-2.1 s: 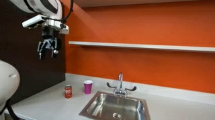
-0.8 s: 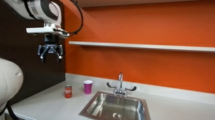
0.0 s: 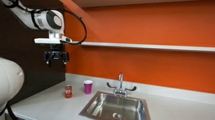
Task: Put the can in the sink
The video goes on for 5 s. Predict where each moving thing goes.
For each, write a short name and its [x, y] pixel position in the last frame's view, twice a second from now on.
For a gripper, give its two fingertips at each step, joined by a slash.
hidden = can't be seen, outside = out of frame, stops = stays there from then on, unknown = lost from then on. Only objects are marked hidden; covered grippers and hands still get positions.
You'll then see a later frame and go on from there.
gripper: [64, 67]/[51, 67] [64, 73]/[51, 73] [66, 77]/[54, 77] [68, 81]/[57, 81] [70, 84]/[59, 84] [71, 86]/[60, 86] [71, 88]/[61, 87] [72, 88]/[62, 88] [72, 89]/[62, 88] [73, 89]/[64, 89] [74, 89]/[64, 89]

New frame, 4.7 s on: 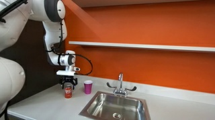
red soda can: [68, 92] [68, 92] [69, 92] [70, 91] [71, 88] [75, 87] [80, 88] [85, 91] [90, 93] stops
gripper: [74, 89]/[64, 89] [74, 89]/[65, 89] [73, 90]/[67, 89] [74, 89]/[68, 89] [75, 85]/[69, 85] [78, 83]/[72, 83] [84, 86]/[78, 85] [89, 90]/[84, 88] [93, 92]/[88, 89] stops

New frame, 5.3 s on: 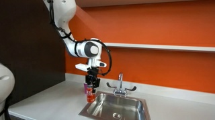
red soda can: [91, 94] [91, 96] [94, 97] [98, 98] [100, 101] [101, 104] [103, 107] [104, 110] [104, 111] stops
gripper: [94, 93]/[89, 90] [94, 94]/[89, 91] [98, 95]/[93, 92] [101, 97]/[97, 94] [104, 100]/[99, 97] [105, 103]/[100, 100] [105, 108]/[101, 104] [107, 110]/[103, 106] [107, 111]/[103, 107] [107, 111]/[102, 108] [106, 112]/[101, 109]

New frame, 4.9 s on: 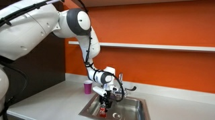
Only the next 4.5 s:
gripper: [106, 112]/[102, 109] [106, 113]/[101, 109] [106, 113]/[101, 109] [107, 113]/[101, 109] [108, 113]/[101, 108] [108, 112]/[101, 107] [107, 109]/[101, 104] [106, 104]/[100, 99] [101, 102]/[93, 98] [91, 103]/[82, 99]

